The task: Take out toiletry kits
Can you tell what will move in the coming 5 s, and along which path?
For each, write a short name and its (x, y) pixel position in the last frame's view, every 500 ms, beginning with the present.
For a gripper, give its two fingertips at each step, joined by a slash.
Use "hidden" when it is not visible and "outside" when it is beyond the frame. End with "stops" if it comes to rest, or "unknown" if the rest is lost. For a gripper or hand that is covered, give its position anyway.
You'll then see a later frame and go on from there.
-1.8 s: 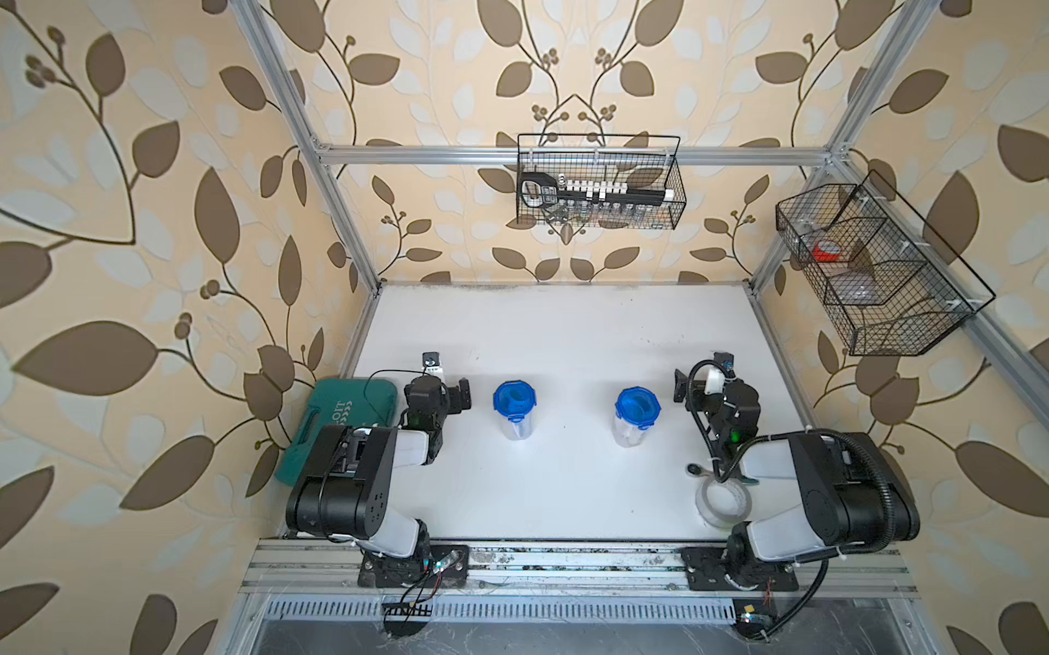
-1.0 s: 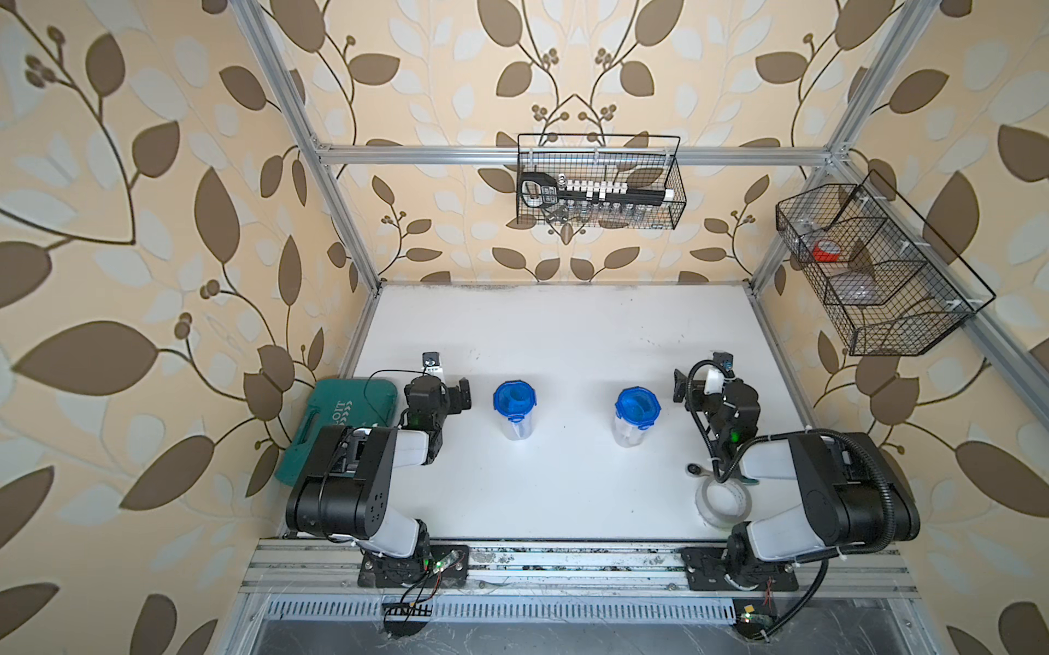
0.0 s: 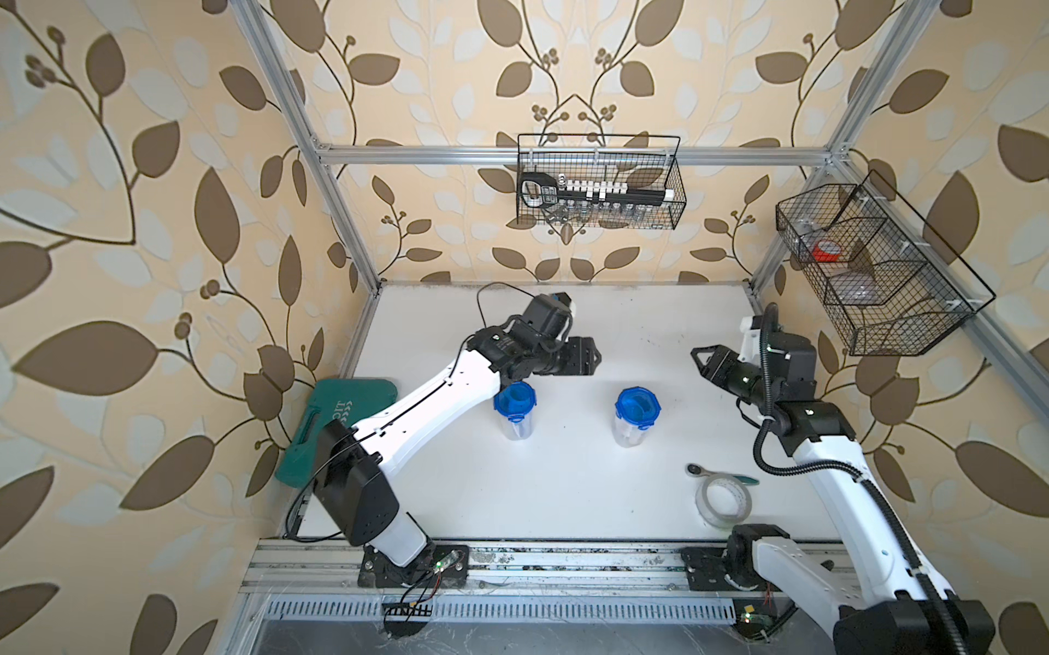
robot's left gripper: (568, 357)/(597, 356) (600, 400)/(628, 396) (603, 403)/(629, 397) (602, 410)/(626, 403) (606, 414)/(631, 408) (605, 417)/(629, 411) (607, 418)/(629, 412) (607, 419)/(629, 414) (605, 420)/(629, 414) (599, 401)/(630, 399) (597, 406)/(626, 408)
robot's right gripper: (693, 352)/(707, 360) (652, 384)/(662, 400) (634, 395)/(643, 414) (644, 392)/(648, 408) (648, 404)/(648, 416) (647, 407)/(647, 418) (647, 407)/(645, 416) (650, 406)/(648, 414) (656, 398)/(654, 406) (656, 407)/(670, 416) (644, 423)/(666, 431)

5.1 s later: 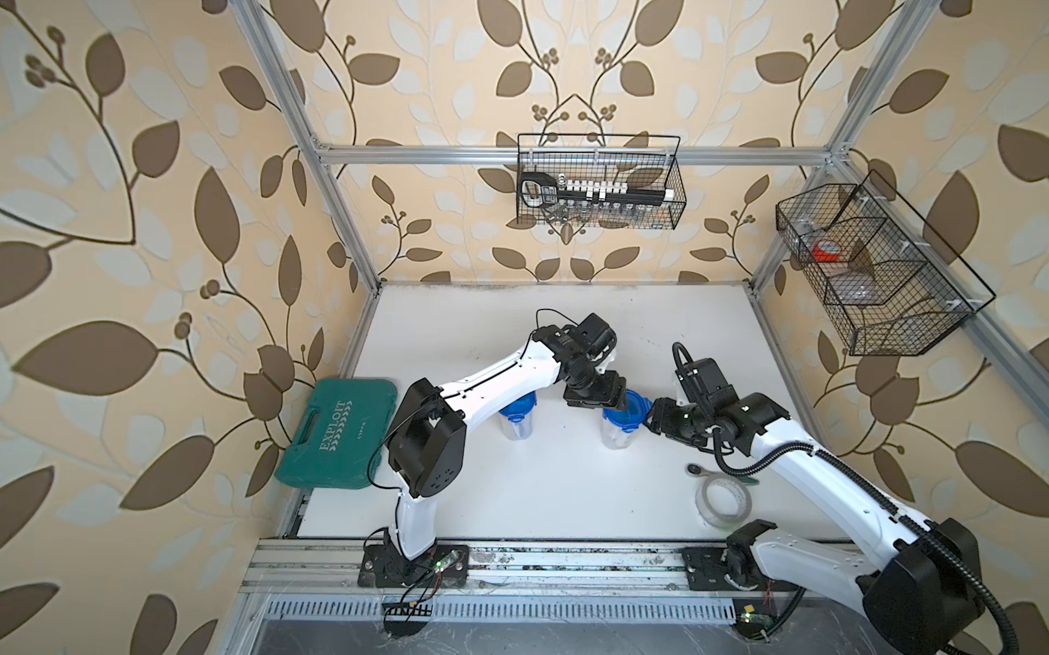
robot's right gripper: (644, 421)/(667, 429) (638, 388)/(660, 396) (635, 368)/(650, 374) (657, 388)/(665, 395) (623, 379)/(633, 383) (640, 369)/(647, 375) (643, 396)/(646, 407) (635, 395)/(635, 406) (635, 394)/(634, 403) (635, 396)/(634, 403) (644, 392)/(643, 399)

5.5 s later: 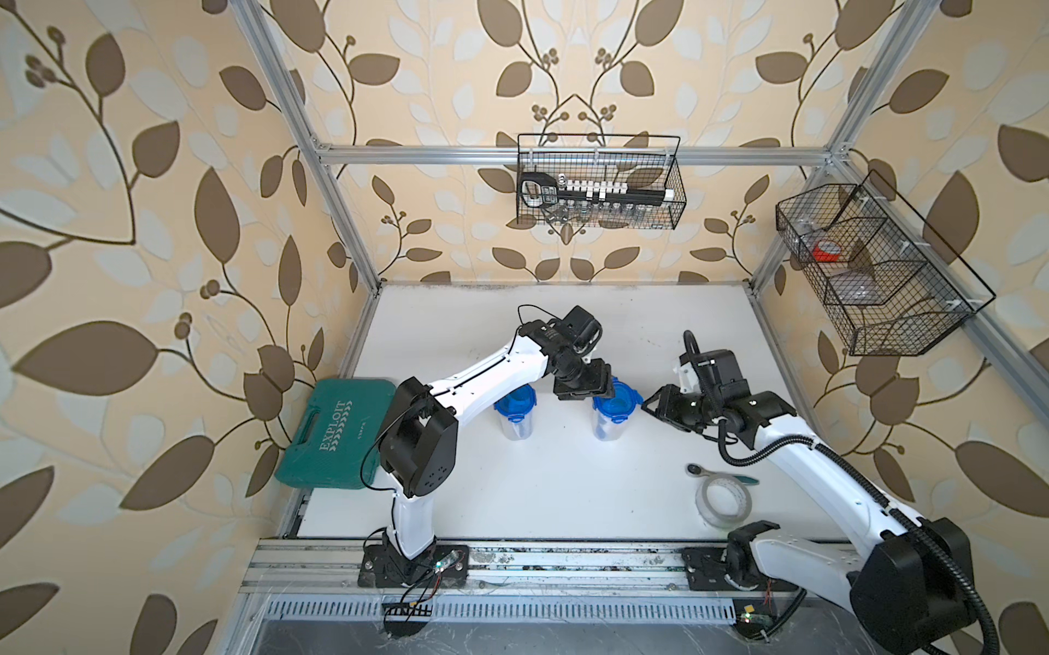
robot's right gripper: (643, 406)/(655, 412) (637, 404)/(652, 410) (633, 381)/(649, 387) (626, 371)/(642, 377) (647, 374)/(657, 381) (642, 402)/(645, 413) (638, 395)/(638, 405) (633, 395)/(633, 404) (633, 393)/(632, 400) (637, 396)/(636, 402) (640, 380)/(646, 389)

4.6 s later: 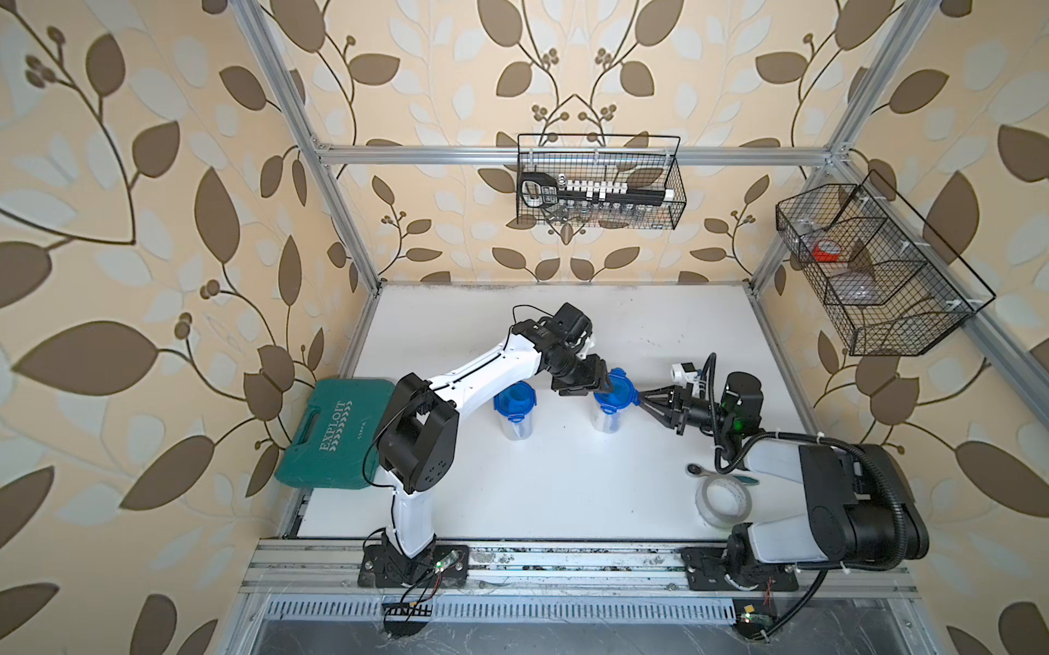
blue clip lid: (615, 391) (616, 391) (616, 391) (616, 391) (616, 391) (616, 390) (610, 397) (607, 404) (603, 423) (638, 416) (680, 413)
robot's left gripper: (589, 394)/(611, 392) (589, 395)/(614, 393) (590, 396)/(616, 392) (590, 396)/(616, 393) (589, 397)/(616, 394) (589, 396)/(617, 393) (582, 387)/(611, 382) (578, 387)/(607, 382) (565, 373)/(593, 368) (556, 368)/(581, 360) (556, 371)/(581, 363)
robot's right gripper: (638, 395)/(637, 401) (638, 383)/(647, 393) (637, 398)/(646, 404) (638, 392)/(640, 396) (638, 396)/(639, 398) (638, 395)/(638, 396) (632, 400)/(633, 400) (625, 408)/(626, 408) (612, 427)/(613, 426) (661, 419)/(662, 419) (685, 418)/(687, 418)

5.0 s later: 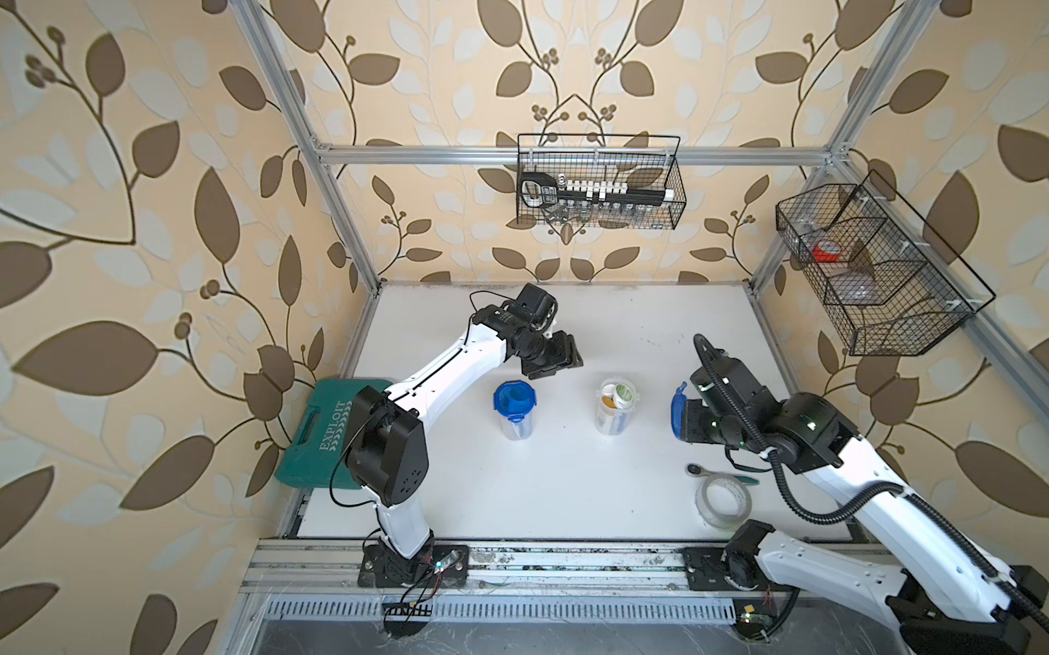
blue clip lid: (680, 413) hidden hidden (661, 477) stops
robot's left gripper: (556, 371)/(581, 363) (559, 372)/(583, 364) (560, 374)/(584, 365) (580, 364)/(602, 355) (598, 371)/(618, 360) (602, 375)/(622, 363) (605, 378)/(624, 366) (610, 368)/(629, 356) (606, 357)/(622, 349) (597, 378)/(611, 372) (595, 376)/(610, 370)
robot's right gripper: (685, 418)/(687, 418) (662, 453)/(663, 453) (632, 486)/(654, 477) (608, 436)/(647, 432) (597, 422)/(632, 415) (595, 410)/(628, 402) (598, 406)/(623, 400) (597, 415)/(621, 408) (608, 404)/(631, 404) (608, 402)/(630, 408) (605, 410)/(643, 414)

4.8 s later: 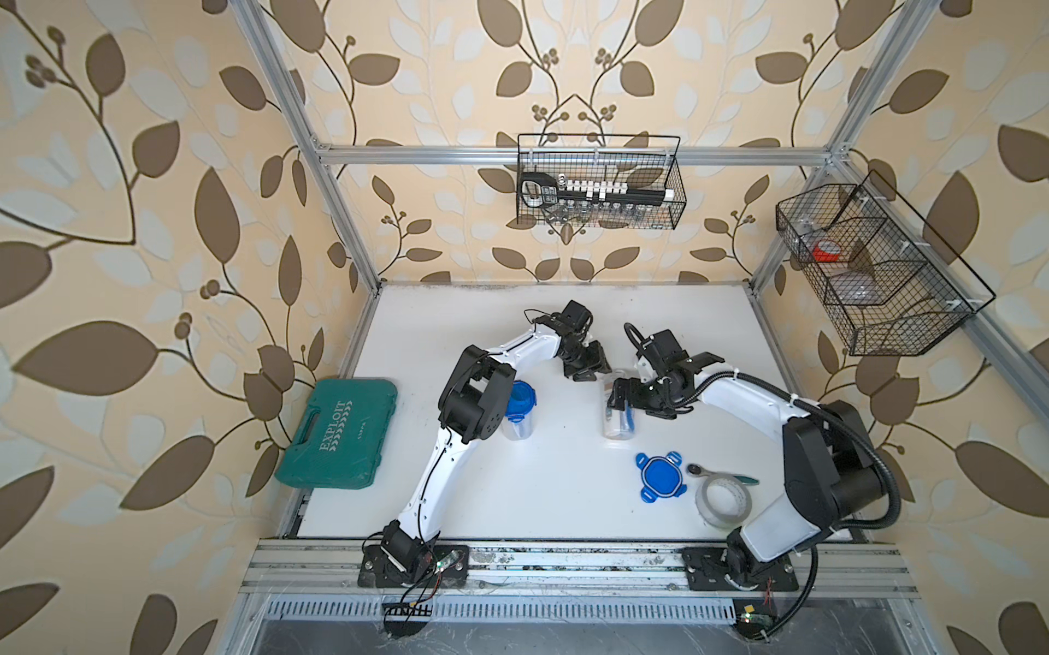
clear plastic container: (620, 408) hidden hidden (634, 421) (630, 425) (637, 431) (644, 434) (650, 437) (655, 446) (664, 460) (663, 456)
white toiletry tube with orange cap: (615, 413) hidden hidden (631, 411) (626, 414) (631, 416) (633, 410) (630, 402) (621, 390) stops
robot's right gripper: (609, 405)/(644, 412) (598, 425)/(635, 425) (608, 428)/(634, 428) (623, 435)/(649, 438) (618, 443)/(644, 446) (626, 449)/(652, 452) (630, 451)/(656, 455) (635, 449)/(662, 452) (639, 458)/(667, 460) (652, 472)/(682, 474) (647, 465)/(676, 468)

